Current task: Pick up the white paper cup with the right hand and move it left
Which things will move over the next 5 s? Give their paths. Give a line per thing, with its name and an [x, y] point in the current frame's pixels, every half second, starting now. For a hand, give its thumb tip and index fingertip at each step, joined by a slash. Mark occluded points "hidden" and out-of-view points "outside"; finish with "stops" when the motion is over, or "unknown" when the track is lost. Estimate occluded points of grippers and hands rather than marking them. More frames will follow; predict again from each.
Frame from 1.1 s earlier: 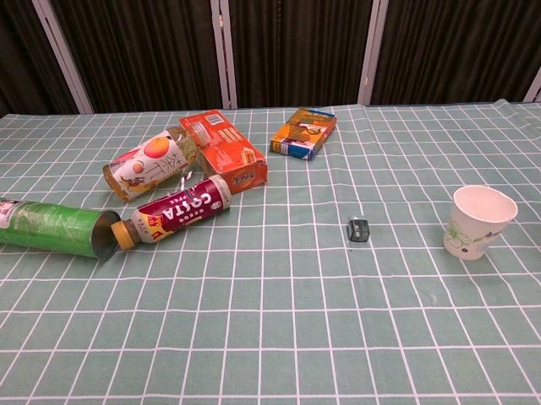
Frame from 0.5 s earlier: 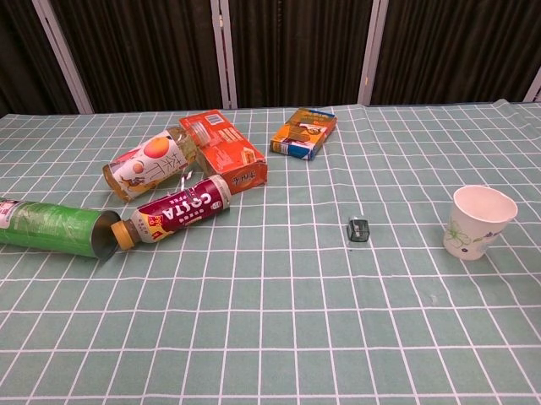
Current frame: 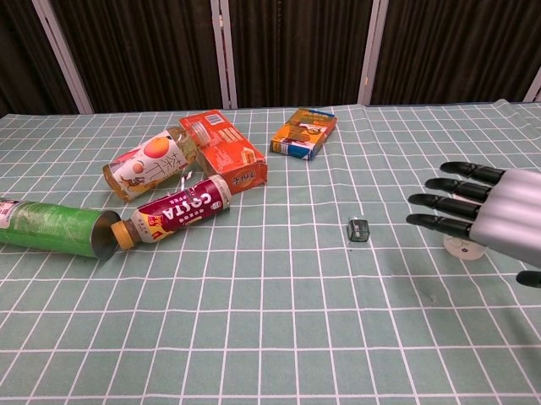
white paper cup: [478, 222] [478, 221] [478, 219] [460, 210] [450, 220] [450, 235] [450, 235] [449, 234] [432, 225] [387, 201] [345, 182]
right robot hand: [518, 278]/[407, 219] [501, 262]/[410, 227] [483, 242]/[432, 221] [466, 230]/[421, 203] [464, 249]/[408, 194] [478, 275]/[399, 199] [486, 274]/[382, 224] [455, 266]/[376, 235] [428, 248]/[375, 218] [384, 219]/[344, 178] [331, 190]/[317, 144]

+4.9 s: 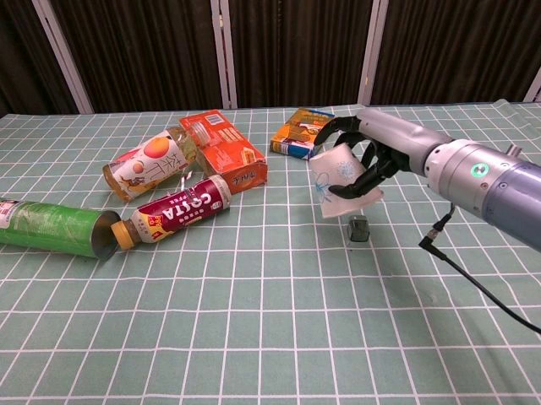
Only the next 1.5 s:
white paper cup: [344, 181] [347, 186] [355, 204] [360, 210]
right robot hand: [330, 189]/[316, 143] [332, 193]/[320, 149] [340, 213]/[323, 144] [376, 211]/[349, 111]

